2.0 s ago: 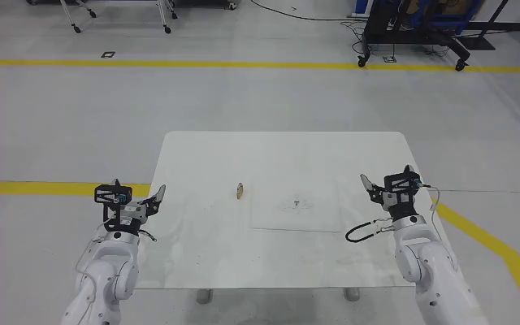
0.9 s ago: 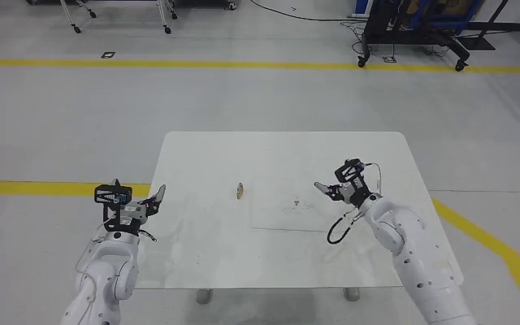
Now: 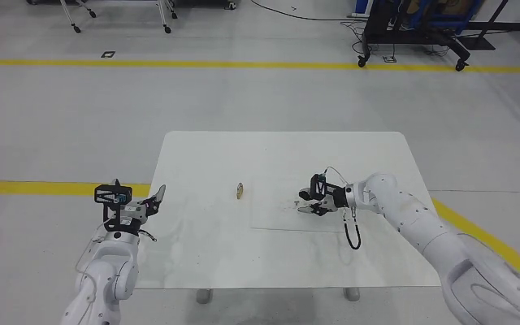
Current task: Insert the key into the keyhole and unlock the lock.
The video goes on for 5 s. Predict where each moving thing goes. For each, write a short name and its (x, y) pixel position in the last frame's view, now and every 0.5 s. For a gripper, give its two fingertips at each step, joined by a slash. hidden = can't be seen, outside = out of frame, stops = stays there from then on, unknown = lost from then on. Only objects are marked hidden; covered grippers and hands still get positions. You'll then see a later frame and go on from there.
small silver key: (297, 204) (297, 204) (297, 204) (298, 203) (299, 201) (297, 193) (295, 186) (292, 179) (291, 177) (288, 176) (276, 181)
robot's left gripper: (116, 181)/(169, 187) (116, 181)/(169, 187) (116, 181)/(169, 187) (116, 181)/(169, 187) (116, 181)/(169, 187) (116, 181)/(169, 187) (116, 181)/(169, 187) (116, 181)/(169, 187) (128, 183)/(176, 190) (196, 182)/(211, 198) (211, 181)/(215, 196)
robot's right gripper: (299, 213)/(300, 194) (296, 211)/(297, 197) (294, 203)/(294, 203) (296, 202)/(296, 202) (297, 202)/(297, 201) (297, 193)/(297, 193) (292, 193)/(292, 192) (294, 175)/(294, 175) stops

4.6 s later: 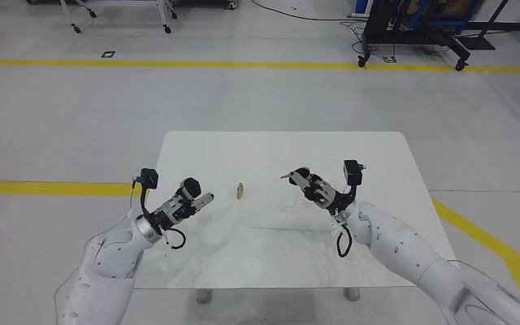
small silver key: (287, 176) (273, 183) (260, 189) (249, 194) (246, 196) (243, 197) (241, 200) (239, 202) (245, 212) (247, 215) (269, 205)
robot's left gripper: (197, 182)/(212, 198) (221, 183)/(220, 202) (241, 190)/(233, 209) (240, 193)/(239, 203) (242, 196)/(242, 203) (241, 199)/(241, 199) (236, 196)/(236, 196) (231, 196)/(231, 196) (241, 212)/(241, 212) (244, 216)/(244, 216) (242, 211)/(243, 218)
robot's right gripper: (292, 173)/(292, 173) (288, 174)/(288, 174) (266, 184)/(266, 184) (252, 190)/(252, 190) (249, 191)/(249, 191) (245, 193)/(245, 193) (247, 196)/(244, 190) (247, 208)/(248, 191) (254, 226)/(258, 202) (248, 221)/(250, 211) (250, 217)/(250, 217)

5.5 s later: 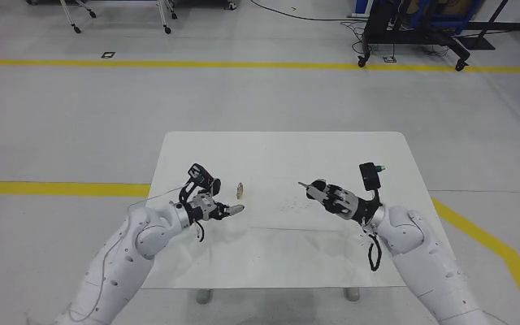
small silver key: (305, 185) (314, 183) (314, 183) (311, 181) (301, 175) (291, 169) (293, 171) (295, 173) (289, 181) (281, 195) (271, 200)
brass padlock: (240, 191) (240, 191) (241, 192) (243, 191) (244, 183) (245, 175) (248, 172) (250, 170) (253, 175) (257, 184) (259, 188)
robot's left gripper: (220, 183)/(245, 210) (233, 183)/(250, 200) (244, 186)/(245, 187) (243, 181)/(243, 181) (246, 182)/(246, 182) (247, 168)/(247, 168) (249, 169)/(249, 169) (254, 166)/(254, 166) (263, 182)/(263, 182) stops
robot's right gripper: (306, 187)/(306, 187) (316, 185)/(317, 185) (317, 185)/(317, 185) (317, 185)/(317, 185) (302, 177)/(302, 177) (293, 171)/(293, 171) (294, 174)/(294, 173) (297, 176)/(297, 176) (287, 171)/(287, 171) (285, 194)/(285, 194) (271, 202)/(271, 202)

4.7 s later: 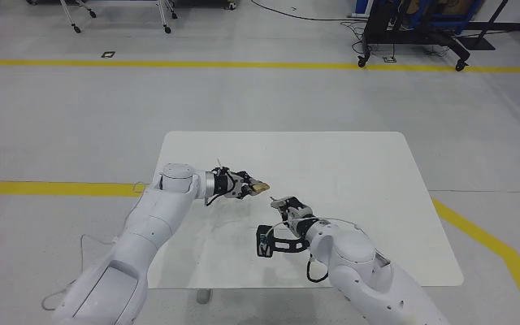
small silver key: (275, 200) (268, 200) (268, 197) (267, 195) (266, 194) (264, 193) (263, 188) (264, 186) (266, 177) (269, 166) (272, 171)
brass padlock: (258, 187) (260, 189) (261, 190) (262, 190) (262, 190) (260, 190) (260, 185) (261, 180) (262, 174) (263, 169) (265, 175)
robot's left gripper: (263, 184)/(263, 183) (264, 187)/(264, 186) (265, 187)/(265, 187) (265, 188)/(265, 187) (266, 188)/(266, 188) (265, 187)/(265, 187) (264, 183)/(264, 183) (266, 172)/(266, 172) (267, 177)/(267, 177) stops
robot's right gripper: (277, 200)/(277, 200) (270, 200)/(270, 199) (270, 194)/(270, 194) (270, 193)/(270, 193) (270, 192)/(270, 191) (268, 203)/(270, 174) (262, 218)/(283, 171) (270, 201)/(272, 197) (264, 194)/(264, 193) (260, 197)/(260, 196) (264, 213)/(281, 173)

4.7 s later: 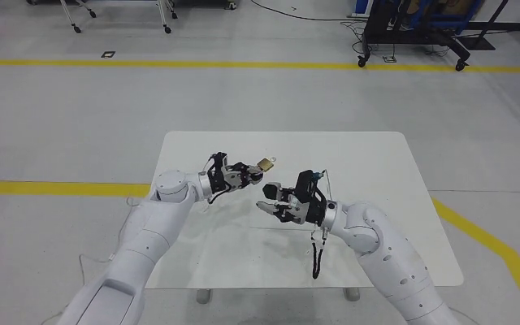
small silver key: (271, 162) (274, 177) (276, 193) (271, 197) (260, 194) (261, 185) (262, 187) (263, 189) (264, 189) (266, 186) (271, 183)
brass padlock: (263, 167) (265, 181) (268, 195) (265, 195) (258, 187) (256, 179) (258, 181) (259, 184) (260, 184) stops
robot's left gripper: (263, 169)/(263, 168) (265, 182)/(265, 182) (267, 200)/(267, 199) (267, 195)/(267, 195) (264, 179)/(264, 179) (259, 170)/(259, 170) (262, 176)/(262, 176) (264, 179)/(264, 178) (264, 179)/(264, 178) (264, 176)/(264, 176) (264, 170)/(264, 169)
robot's right gripper: (257, 206)/(264, 188) (291, 178)/(291, 178) (275, 199)/(283, 171) (265, 225)/(267, 191) (280, 208)/(284, 172) (266, 211)/(279, 176) (267, 199)/(275, 180) (260, 203)/(266, 185) (263, 190)/(264, 188) (263, 186)/(263, 185) (273, 179)/(273, 179)

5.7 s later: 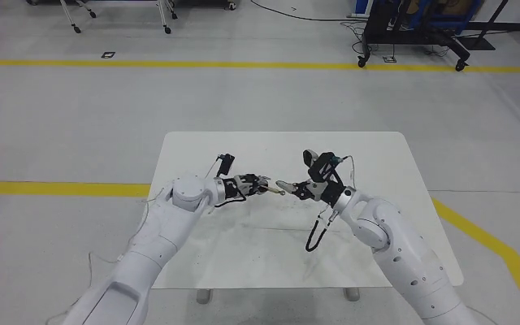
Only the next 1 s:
small silver key: (280, 193) (286, 201) (292, 210)
brass padlock: (270, 188) (277, 201) (284, 214)
robot's left gripper: (269, 180)/(269, 180) (284, 195)/(285, 195) (270, 188)/(291, 162)
robot's right gripper: (276, 185)/(306, 152) (326, 169)/(353, 145) (326, 169)/(353, 146)

